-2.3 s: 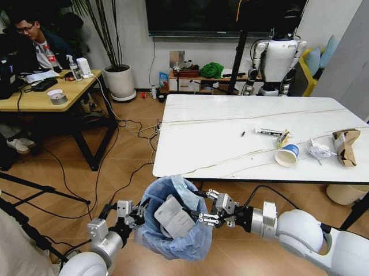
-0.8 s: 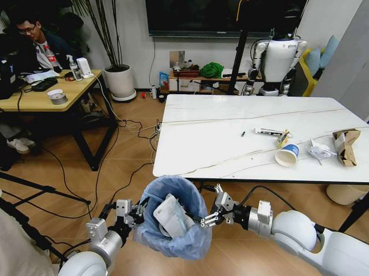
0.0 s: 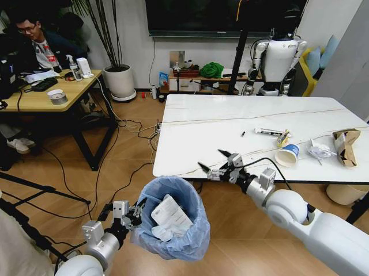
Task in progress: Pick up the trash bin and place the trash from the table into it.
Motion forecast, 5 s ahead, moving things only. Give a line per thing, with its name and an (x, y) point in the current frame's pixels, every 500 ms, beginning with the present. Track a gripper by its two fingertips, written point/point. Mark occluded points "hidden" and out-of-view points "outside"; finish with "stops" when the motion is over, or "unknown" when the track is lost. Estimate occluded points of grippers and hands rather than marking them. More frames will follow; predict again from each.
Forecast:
trash bin with blue liner: (171, 219) (168, 215) (166, 214) stops
light blue face mask: (169, 231) (166, 229) (163, 228) (162, 228) (162, 229) (162, 229) stops
robot's left gripper: (145, 200)/(145, 200) (142, 198)/(142, 198) (139, 197)/(139, 197) (138, 197)/(138, 197) (136, 200)/(136, 200) (138, 198)/(138, 198) stops
robot's right gripper: (219, 150)/(202, 161) (242, 140)/(223, 145) (259, 139)/(240, 141) (255, 144)/(237, 146) (255, 138)/(237, 138) (258, 136)/(241, 135) (259, 137)/(242, 136) (255, 136)/(238, 135) (250, 132)/(234, 132) (250, 134)/(235, 134) (246, 137)/(240, 136)

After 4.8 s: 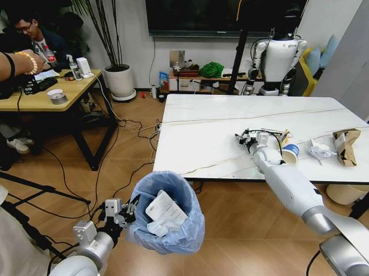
small black cap: (243, 134) (243, 133) (241, 127) (230, 130) (212, 147) (188, 182) (172, 194) hidden hidden hidden hidden
robot's right gripper: (247, 135)/(237, 135) (245, 137)/(244, 137) (243, 130)/(243, 130) (235, 128)/(235, 128) (219, 155)/(219, 155) (194, 191)/(194, 191) (180, 199)/(180, 199) (180, 199)/(180, 200) (184, 193)/(179, 208) (209, 150)/(194, 167) (276, 146)/(256, 154)

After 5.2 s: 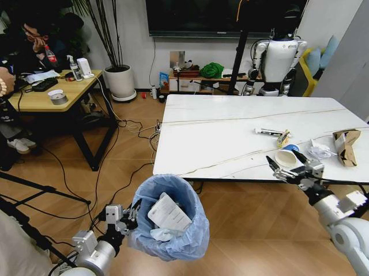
trash bin with blue liner: (170, 218) (171, 222) (172, 222) (172, 222) (172, 222) (173, 222) (172, 224) (168, 227) (165, 230) stops
light blue face mask: (167, 234) (167, 237) (168, 237) (169, 238) (169, 238) (169, 238) (168, 240) (164, 244) (160, 247) stops
blue and white paper cup: (287, 155) (287, 155) (280, 156) (272, 156) (262, 156) (247, 156) (232, 156) stops
crumpled white paper: (321, 151) (321, 151) (314, 151) (306, 151) (296, 151) (280, 151) (265, 150) stops
yellow snack wrapper: (283, 139) (283, 139) (277, 139) (270, 139) (261, 139) (247, 139) (234, 139) stops
robot's left gripper: (140, 201)/(141, 201) (142, 203)/(142, 203) (143, 203)/(143, 203) (143, 204)/(143, 204) (144, 204)/(144, 204) (144, 204)/(144, 204) (144, 205)/(144, 205) (139, 209)/(139, 209) (135, 212)/(135, 212) stops
robot's right gripper: (292, 153)/(271, 159) (302, 169)/(280, 172) (304, 175)/(282, 177) (303, 174)/(281, 177) (303, 175)/(282, 177) (302, 176)/(281, 178) (297, 175)/(275, 178) (270, 166)/(249, 171) (253, 158)/(233, 161) (250, 158)/(230, 161) (244, 155)/(232, 157)

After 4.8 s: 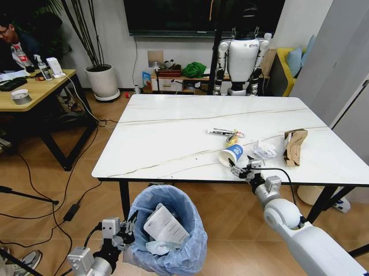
trash bin with blue liner: (166, 231) (167, 230) (168, 229) (170, 226) (172, 227) (174, 227) (175, 228) (174, 229) (173, 227) stops
light blue face mask: (162, 247) (163, 246) (164, 246) (167, 243) (168, 243) (170, 244) (168, 245) (167, 245) (166, 243) stops
blue and white paper cup: (231, 155) (232, 155) (231, 152) (214, 147) (196, 194) (185, 222) (179, 239) (177, 239) (177, 237) stops
robot's left gripper: (137, 212)/(137, 212) (137, 212)/(137, 212) (138, 211)/(138, 211) (141, 209)/(141, 209) (143, 209)/(144, 209) (144, 209)/(144, 209) (145, 210)/(145, 210) (144, 210)/(144, 210) (143, 209)/(143, 209) stops
robot's right gripper: (246, 157)/(231, 159) (242, 155)/(237, 156) (240, 154)/(240, 154) (228, 140)/(228, 140) (198, 199)/(198, 199) (200, 206)/(200, 206) (204, 193)/(201, 209) (257, 136)/(238, 142) (265, 139)/(247, 142) (267, 146)/(249, 148) (269, 149)/(251, 152)

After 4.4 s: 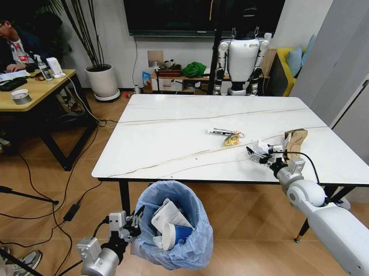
trash bin with blue liner: (172, 225) (173, 225) (173, 224) (173, 224) (174, 224) (174, 223) (174, 223) (181, 224) (184, 225) (185, 227) (182, 228)
light blue face mask: (165, 242) (166, 241) (166, 240) (166, 240) (167, 240) (167, 240) (167, 239) (174, 240) (178, 242) (178, 243) (175, 244)
blue and white paper cup: (176, 236) (177, 235) (177, 235) (177, 234) (178, 234) (178, 233) (178, 233) (185, 235) (188, 237) stops
crumpled white paper: (264, 150) (264, 148) (263, 147) (266, 146) (269, 144) (246, 121) (195, 163) (186, 208) (190, 206) (171, 230) (168, 232)
robot's left gripper: (143, 208)/(143, 208) (144, 207)/(144, 207) (144, 207)/(144, 207) (144, 207)/(144, 207) (144, 206)/(144, 206) (145, 205)/(145, 205) (144, 205)/(144, 205) (152, 207)/(152, 207) (155, 208)/(155, 208) (155, 209)/(155, 209) (152, 211)/(152, 211)
robot's right gripper: (266, 145)/(248, 147) (269, 149)/(251, 151) (269, 152)/(253, 154) (265, 153)/(258, 154) (261, 153)/(261, 153) (238, 132)/(238, 132) (200, 188)/(200, 188) (195, 224)/(195, 224) (197, 218)/(196, 221) (199, 207)/(198, 228) (211, 155)/(201, 175)

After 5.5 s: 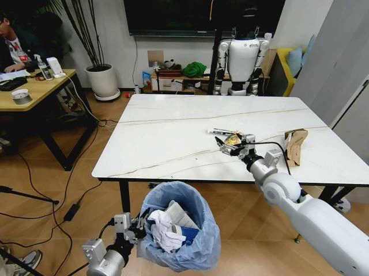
yellow snack wrapper: (232, 140) (231, 140) (231, 140) (230, 139) (231, 137) (232, 137) (223, 122) (199, 158) (175, 194) (191, 212) (193, 217)
robot's right gripper: (234, 134)/(217, 139) (240, 139)/(222, 138) (238, 141)/(221, 139) (233, 138)/(219, 136) (232, 137)/(228, 137) (232, 139)/(232, 139) (223, 125)/(223, 125) (185, 170)/(185, 170) (180, 198)/(180, 198) (185, 177)/(179, 191) (207, 133)/(192, 148)

